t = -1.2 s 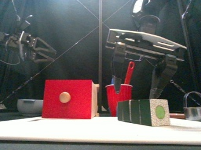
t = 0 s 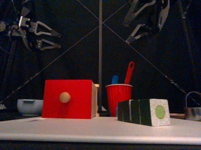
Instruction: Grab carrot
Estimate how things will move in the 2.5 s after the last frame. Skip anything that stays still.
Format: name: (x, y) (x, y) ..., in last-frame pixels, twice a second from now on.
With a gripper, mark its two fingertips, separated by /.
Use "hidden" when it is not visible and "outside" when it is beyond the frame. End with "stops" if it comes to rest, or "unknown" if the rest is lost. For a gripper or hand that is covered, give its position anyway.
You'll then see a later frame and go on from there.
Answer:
left gripper: (60, 36)/(61, 47) (60, 36)/(61, 47) (60, 36)/(61, 47) (60, 37)/(61, 47) (61, 38)/(61, 48) (61, 41)/(61, 51)
right gripper: (125, 25)/(127, 42) (124, 27)/(125, 44) (123, 28)/(123, 45) outside outside outside

